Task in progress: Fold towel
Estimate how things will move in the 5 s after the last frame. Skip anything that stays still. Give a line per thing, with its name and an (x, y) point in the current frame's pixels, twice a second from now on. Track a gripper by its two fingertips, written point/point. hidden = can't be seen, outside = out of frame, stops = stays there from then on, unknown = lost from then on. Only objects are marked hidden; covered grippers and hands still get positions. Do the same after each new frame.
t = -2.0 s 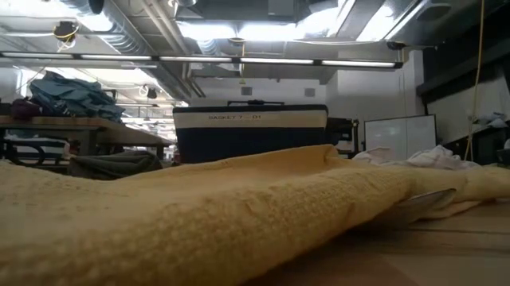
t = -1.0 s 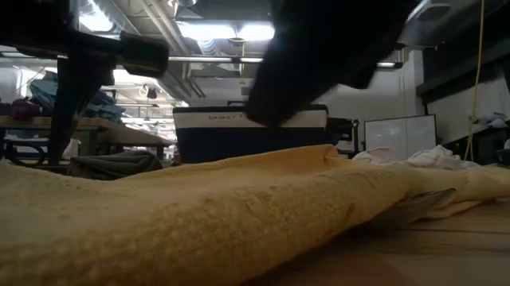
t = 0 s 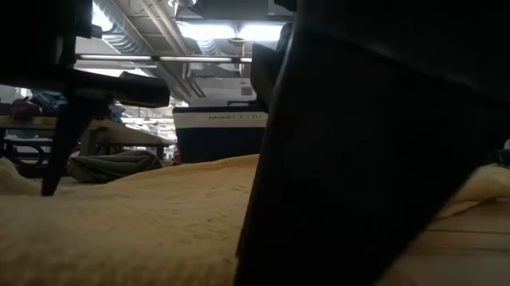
yellow towel: (215, 216) (211, 216) (207, 135) (254, 128) (288, 128) (320, 129) (352, 131) (367, 131) (375, 141) (382, 161) (386, 180)
spoon with orange and white handle: (392, 207) (400, 208) (386, 222) (420, 230) stops
robot's left gripper: (49, 211)/outside (22, 212)/(16, 213) outside (92, 53)/(92, 53) (214, 71)/(214, 71) (275, 88)/(275, 87) (280, 90)/(280, 90) (285, 92)/(285, 92) (315, 101)/(314, 101) (318, 133)/(317, 133) (328, 104)/(332, 103)
robot's right gripper: outside outside outside (343, 22)/(344, 23) (435, 87)/(436, 87) (448, 103)/(448, 103) (450, 134)/(468, 130) (446, 87)/(467, 88) outside outside outside

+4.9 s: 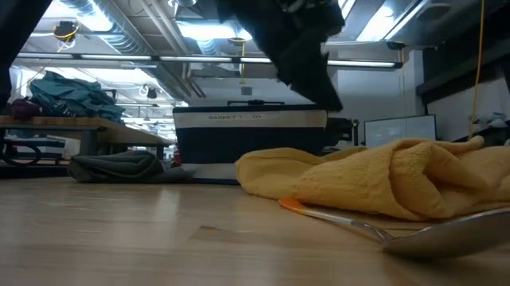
yellow towel: (386, 180) (386, 180) (385, 182) (366, 180) (346, 177) (330, 181) (315, 189) (301, 197) (297, 200) (301, 199) (305, 197)
spoon with orange and white handle: (422, 230) (422, 230) (422, 230) (363, 244) (303, 258) (273, 265) (262, 267) (251, 270) (247, 271) stops
robot's left gripper: (333, 111)/(337, 112) (277, 130)/(273, 131) (278, 181)/(273, 186) (225, 205)/(214, 207) (169, 211)/(139, 216) (155, 146)/(127, 144) (109, 152)/(71, 151) (164, 194)/(129, 199) (185, 168)/(151, 170) (161, 150)/(124, 148) (160, 155)/(90, 153)
robot's right gripper: outside (421, 39)/(427, 42) (386, 159)/(391, 161) (453, 233)/(459, 234) (434, 194)/(439, 194) (446, 51)/(450, 55) outside (434, 223)/(439, 224) (439, 176)/(443, 176) (492, 136)/(497, 140) (479, 111)/(503, 145)

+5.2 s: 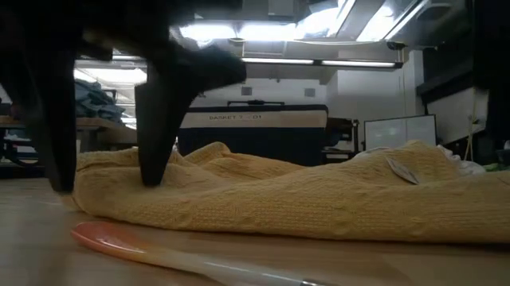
yellow towel: (307, 197) (303, 197) (300, 197) (291, 195) (264, 129) (257, 123) (261, 140) (277, 153) (293, 166) (303, 177) (303, 181)
spoon with orange and white handle: (247, 271) (247, 271) (247, 271) (247, 271) (247, 271) hidden hidden hidden hidden (227, 273) (227, 273)
robot's left gripper: (150, 185)/(72, 191) (152, 215)/(95, 230) (135, 219)/(121, 223) (107, 198)/(106, 198) outside outside outside (174, 77)/(168, 74) (198, 173)/(187, 179) (207, 117)/(202, 117) (181, 78)/(175, 77)
robot's right gripper: (464, 127)/(482, 160) outside/(474, 274) (476, 281)/(477, 279) (497, 244)/(497, 244) outside outside outside outside (507, 132)/outside outside outside

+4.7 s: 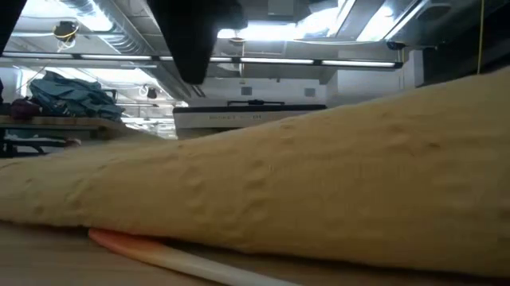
yellow towel: (303, 181) (303, 181) (303, 181) (272, 179) (259, 179) (259, 179) (259, 179) (259, 179) (216, 178) (151, 175) (116, 172)
robot's left gripper: (196, 86)/(191, 85) (151, 52)/(146, 49) outside outside outside outside outside (206, 65)/(208, 65) (256, 189)/(257, 191) (160, 197)/(158, 200) (131, 104)/(129, 104)
robot's right gripper: outside outside (313, 125)/(340, 138) (134, 157)/(166, 169) (91, 113)/(112, 130) outside/(63, 8) outside outside outside outside outside

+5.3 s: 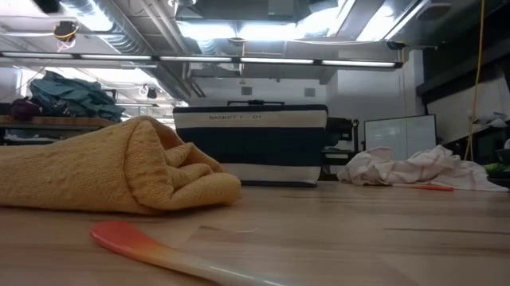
yellow towel: (116, 172) (116, 172) (116, 172) (98, 171) (78, 168) (86, 167) stops
navy and white striped basket: (250, 145) (250, 145) (250, 145) (250, 145) (250, 145) (250, 145) (250, 145) (253, 145) (266, 147) stops
robot's left gripper: (51, 14)/(48, 10) outside outside outside (34, 183)/(34, 184) (39, 124)/(40, 123) outside outside outside outside outside
robot's right gripper: outside (235, 43)/(251, 57) (208, 96)/(226, 113) (186, 179)/(207, 194) (138, 163)/(164, 190) (54, 20)/(75, 64) (113, 72)/(125, 95) (173, 134)/(186, 147) (203, 153)/(219, 163) (200, 110)/(218, 123) (197, 138)/(218, 152)

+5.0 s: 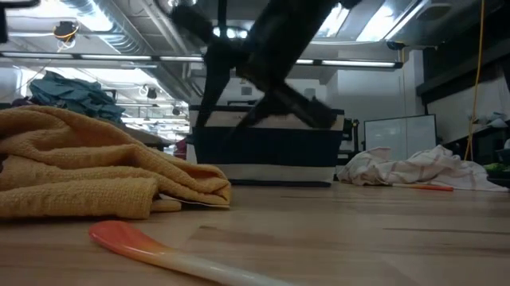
yellow towel: (86, 167) (80, 167) (57, 158) (46, 136) (49, 109) (57, 85) (86, 74) (116, 80) (120, 114) (120, 138) (116, 141)
robot's left gripper: outside outside outside (53, 175)/(53, 175) (78, 122)/(78, 122) (92, 89)/(92, 89) (109, 77)/(109, 77) (125, 66)/(125, 66) (129, 88)/(129, 88) (131, 104)/(131, 104) (131, 101)/(138, 99)
robot's right gripper: (197, 138)/(218, 152) (170, 165)/(191, 181) (98, 176)/(99, 178) (70, 143)/(72, 147) (49, 71)/(49, 74) (75, 50)/(76, 51) (110, 55)/(110, 56) (134, 56)/(134, 57) (156, 84)/(156, 85) (163, 95)/(165, 99) (150, 88)/(155, 99)

